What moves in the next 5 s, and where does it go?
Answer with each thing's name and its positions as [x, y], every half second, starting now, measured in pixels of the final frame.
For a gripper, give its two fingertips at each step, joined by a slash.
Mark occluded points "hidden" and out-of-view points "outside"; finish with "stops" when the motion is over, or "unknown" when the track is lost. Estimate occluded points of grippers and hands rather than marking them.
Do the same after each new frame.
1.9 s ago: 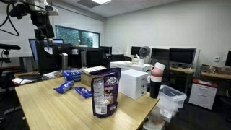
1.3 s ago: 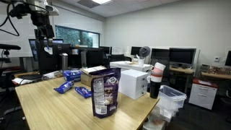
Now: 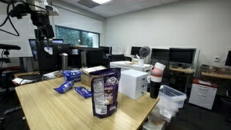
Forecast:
gripper: [51, 47]/[44, 48] [51, 47]/[44, 48] [51, 49]/[46, 52] [54, 54]/[51, 57] [58, 56]/[54, 59] [61, 58]/[56, 61] [62, 60]/[56, 63] [62, 61]/[55, 64] [63, 62]/[55, 64] stops

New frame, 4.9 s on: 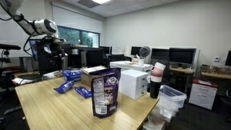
gripper: [63, 63]/[55, 65] [59, 65]/[53, 67] [59, 66]/[56, 67] [60, 67]/[58, 68] [61, 67]/[59, 68] [63, 69]/[62, 70] [67, 69]/[65, 70] [73, 70]/[71, 70] [75, 70]/[73, 71] [75, 72]/[74, 72] [73, 72]/[72, 72]

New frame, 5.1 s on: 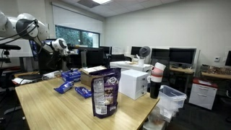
blue snack box: [71, 75] [71, 75] [69, 74] [69, 74] [70, 73] [71, 72] [67, 71] [64, 70] [62, 70] [64, 72] [65, 74]
gripper: [73, 72]/[72, 72] [71, 71]/[71, 71] [70, 69]/[70, 69] [69, 68]/[69, 68] [72, 67]/[72, 67] [73, 66]/[73, 66] [71, 65]/[71, 65] [69, 63]/[69, 63] [70, 66]/[70, 65] [70, 68]/[70, 68] [68, 71]/[68, 70]

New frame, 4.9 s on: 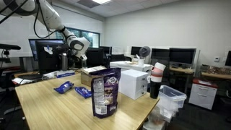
gripper: [68, 70]/[68, 70] [67, 72]/[67, 72] [63, 71]/[62, 70] [64, 71]/[62, 68] [65, 71]/[62, 69] [66, 72]/[63, 70] [66, 71]/[62, 69] [64, 71]/[60, 69] [63, 75]/[60, 73] [60, 77]/[58, 76] [59, 76]/[59, 76]

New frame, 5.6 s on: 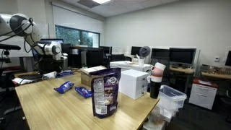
gripper: [59, 76]/[59, 76] [60, 70]/[59, 70] [62, 68]/[61, 68] [65, 70]/[63, 70] [66, 72]/[64, 71] [65, 74]/[63, 73] [66, 75]/[64, 74] [65, 76]/[63, 75] [65, 76]/[63, 75] stops

